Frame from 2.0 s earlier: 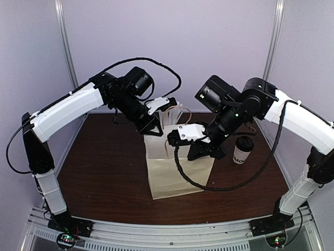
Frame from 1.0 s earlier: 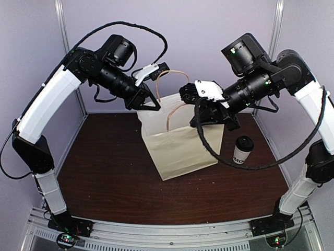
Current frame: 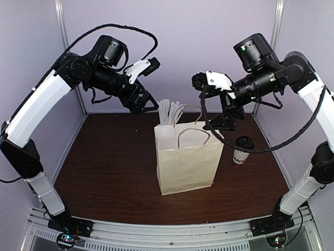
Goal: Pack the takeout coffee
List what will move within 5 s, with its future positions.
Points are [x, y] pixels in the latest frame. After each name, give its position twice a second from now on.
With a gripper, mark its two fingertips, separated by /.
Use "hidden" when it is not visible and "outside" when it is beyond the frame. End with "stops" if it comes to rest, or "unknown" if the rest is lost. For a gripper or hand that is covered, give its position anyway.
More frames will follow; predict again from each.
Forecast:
coffee cup with black lid: [243, 150] [243, 150] [243, 150] [243, 150] [243, 150] [243, 147] [244, 140] [244, 133] [238, 128] [223, 129] [208, 131]
robot's left gripper: [145, 93]/[158, 108] [138, 112]/[149, 126] [124, 128]/[138, 142] [124, 131]/[139, 142] [126, 131]/[140, 142] [134, 123]/[148, 134] [161, 115]/[172, 125] [171, 121]/[174, 125] [171, 127]/[171, 127] [165, 121]/[165, 121] [169, 127]/[169, 127]
robot's right gripper: [204, 128]/[201, 98] [231, 120]/[238, 101] [238, 137]/[250, 125] [240, 143]/[252, 135] [239, 145]/[250, 139] [241, 140]/[252, 135] [247, 132]/[257, 125] [247, 133]/[254, 126] [252, 116]/[258, 107] [244, 104]/[244, 92] [221, 130]/[219, 111]

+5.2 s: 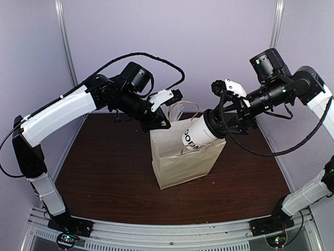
cream paper bag: [186, 151] [189, 155] [191, 158] [195, 168] [197, 171] [196, 168] [196, 167] [198, 173] [198, 178] [197, 174] [194, 169]
coffee cup with black lid: [203, 131] [205, 143] [207, 155] [209, 168] [210, 172] [211, 167] [211, 164] [210, 166] [204, 167] [202, 167] [200, 162]
brown cardboard cup carrier: hidden hidden [188, 170] [189, 171] [190, 172] [189, 172] [189, 172] [192, 173] [195, 173] [192, 170] [189, 165]
robot's left gripper: [169, 127]/[169, 127] [171, 129]/[171, 129] [172, 127]/[175, 133] [167, 111]/[173, 124] [166, 113]/[175, 124] [164, 111]/[172, 120] [167, 115]/[175, 124] [166, 117]/[173, 126] [165, 117]/[172, 125] [166, 119]/[172, 126] [164, 124]/[171, 130]
robot's right gripper: [218, 131]/[215, 112] [201, 146]/[197, 125] [201, 161]/[195, 140] [213, 176]/[204, 157] [216, 180]/[207, 162] [207, 172]/[200, 154] [217, 174]/[210, 155] [216, 177]/[209, 159] [213, 177]/[207, 159] [210, 177]/[203, 160] [206, 170]/[200, 153]

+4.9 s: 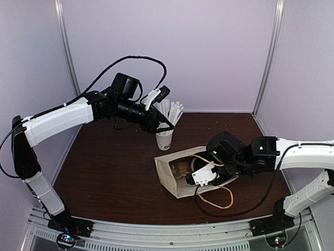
cream paper bag: [195, 171] [194, 165] [194, 165] [194, 164] [194, 163] [197, 161] [199, 161] [199, 158] [199, 155] stops
coffee cup with black lid: [201, 165] [199, 159] [200, 158] [200, 157] [201, 157] [206, 158] [208, 158] [208, 156] hidden hidden hidden
brown cardboard cup carrier: [190, 166] [188, 163] [188, 162] [188, 162] [189, 161] [193, 159] [194, 158] [195, 154] [195, 153] [196, 158] [195, 161]
robot's left gripper: [166, 121]/[173, 128] [161, 130]/[167, 135] [174, 128]/[175, 142] [188, 136]/[187, 147] [198, 142]/[198, 142] [197, 129]/[197, 129] [199, 132]/[199, 132] [198, 129]/[198, 129] [199, 128]/[199, 128] [200, 122]/[200, 122] [193, 123]/[193, 123]
robot's right gripper: [209, 174]/[202, 157] [205, 167]/[199, 150] [206, 166]/[200, 148] [206, 166]/[200, 149] [206, 166]/[201, 148] [210, 170]/[204, 152] [212, 166]/[207, 149] [212, 164]/[207, 148] [210, 158]/[204, 141] [212, 162]/[206, 144] [211, 168]/[204, 150]

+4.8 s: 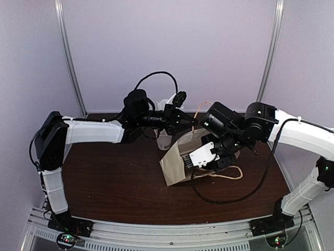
cream paper bag: [197, 156] [196, 152] [194, 149] [193, 148] [194, 148] [194, 148] [194, 148] [195, 146] [197, 145] [200, 144] [200, 146]
robot's left gripper: [197, 123]/[197, 123] [188, 123]/[188, 122] [180, 121]/[184, 119] [179, 123]/[183, 121] [177, 127]/[182, 126] [177, 128]/[181, 126] [174, 128]/[179, 127] [171, 126]/[176, 125] [170, 127]/[175, 126] [174, 124]/[179, 124] [177, 116]/[181, 117]
robot's right gripper: [212, 165]/[204, 147] [210, 164]/[203, 148] [206, 158]/[202, 143] [205, 156]/[203, 142] [204, 158]/[202, 144] [203, 158]/[202, 145] [202, 159]/[202, 146] [202, 157]/[203, 142] [203, 159]/[204, 140] [202, 153]/[204, 132] [203, 159]/[204, 139]

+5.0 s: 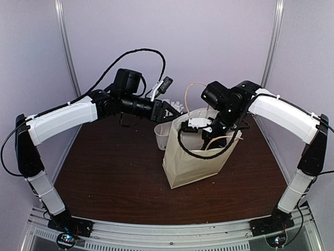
cream paper bag: [200, 146] [198, 152] [201, 157] [203, 160] [207, 162] [210, 163] [204, 159] [199, 157] [198, 158] [200, 170] [199, 167]
coffee cup with black lid: hidden hidden hidden hidden hidden hidden hidden hidden [206, 165] [207, 173] [207, 174]
robot's left gripper: [177, 116]/[181, 117] [179, 113]/[183, 115] [188, 123]/[188, 123] [189, 124]/[189, 124] [189, 123]/[189, 123] [192, 124]/[192, 124] [191, 123]/[191, 123] [189, 122]/[189, 122] [185, 127]/[185, 127] [187, 152]/[187, 152] [187, 141]/[187, 141]
robot's right gripper: [203, 159]/[204, 139] [200, 164]/[201, 145] [196, 167]/[197, 148] [194, 163]/[192, 142] [204, 135]/[202, 112] [217, 123]/[217, 100] [210, 135]/[210, 113] [212, 119]/[217, 96] [225, 107]/[233, 88] [228, 116]/[236, 98] [227, 117]/[236, 100]

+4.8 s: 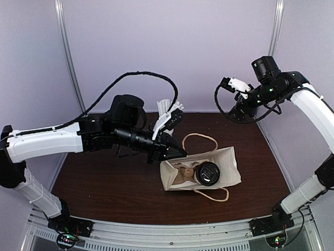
cream paper bag: [201, 170] [196, 163] [191, 156] [188, 152] stops
robot's left gripper: [186, 154]/[186, 154] [181, 129]/[183, 130] [159, 112]/[167, 122] [138, 101]/[143, 102] [150, 100]/[153, 100] [156, 102]/[158, 102] [159, 100]/[159, 100] [159, 101]/[159, 101] [152, 80]/[153, 80] [157, 100]/[161, 100] [166, 108]/[171, 110]
robot's right gripper: [228, 117]/[236, 100] [227, 117]/[235, 100] [227, 118]/[235, 101] [230, 118]/[238, 101] [229, 120]/[237, 104] [228, 123]/[237, 107] [228, 123]/[237, 107] [228, 123]/[237, 107] [228, 122]/[236, 107] [228, 123]/[236, 107] [226, 124]/[235, 109]

